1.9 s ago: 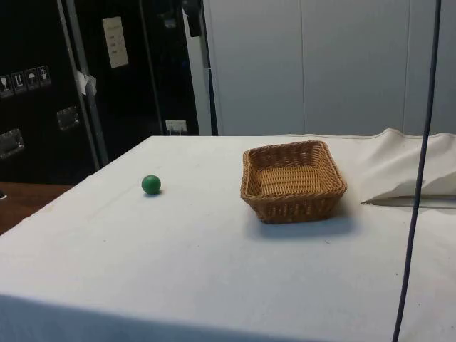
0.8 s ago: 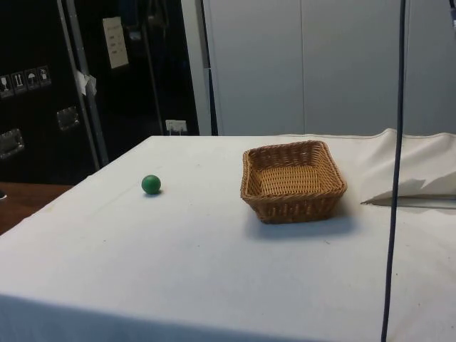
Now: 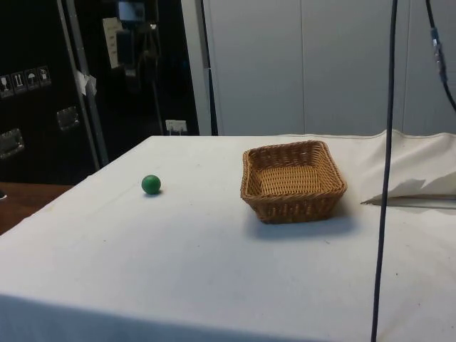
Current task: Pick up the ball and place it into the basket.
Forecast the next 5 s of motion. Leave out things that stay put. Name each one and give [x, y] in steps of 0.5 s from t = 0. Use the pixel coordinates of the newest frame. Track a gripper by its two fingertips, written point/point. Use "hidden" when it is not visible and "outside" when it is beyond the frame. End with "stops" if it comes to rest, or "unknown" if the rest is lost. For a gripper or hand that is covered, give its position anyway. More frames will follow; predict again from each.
green ball: [151, 185] [151, 185] [151, 185] [151, 185] [151, 185] [151, 185] [151, 185] [152, 185] [152, 176] [162, 155] [176, 140]
robot gripper: [135, 90]/[152, 81] [137, 117]/[155, 106] [140, 136]/[157, 124] [144, 155]/[160, 143] [144, 171]/[160, 160] [143, 185]/[160, 175] [142, 190]/[160, 180] [147, 192]/[157, 185] [147, 185]/[157, 177] [158, 165]/[167, 157] [173, 150]/[181, 143]

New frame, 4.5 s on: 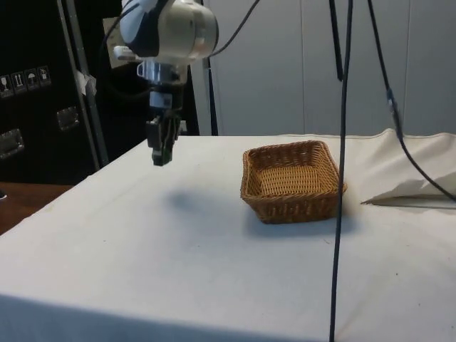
green ball: [162, 155] [176, 140] [191, 126] [207, 114] [222, 106] [237, 105] [254, 118] [271, 135] [280, 152] [278, 176] [265, 184]
robot gripper: [158, 165]/[167, 157] [173, 150]/[181, 143] [188, 136]/[195, 129] [206, 123]/[210, 117] [223, 114]/[224, 109] [237, 113]/[238, 108] [255, 127]/[255, 121] [273, 145]/[272, 138] [282, 155]/[281, 147] [280, 152]/[279, 140] [261, 143]/[262, 131]

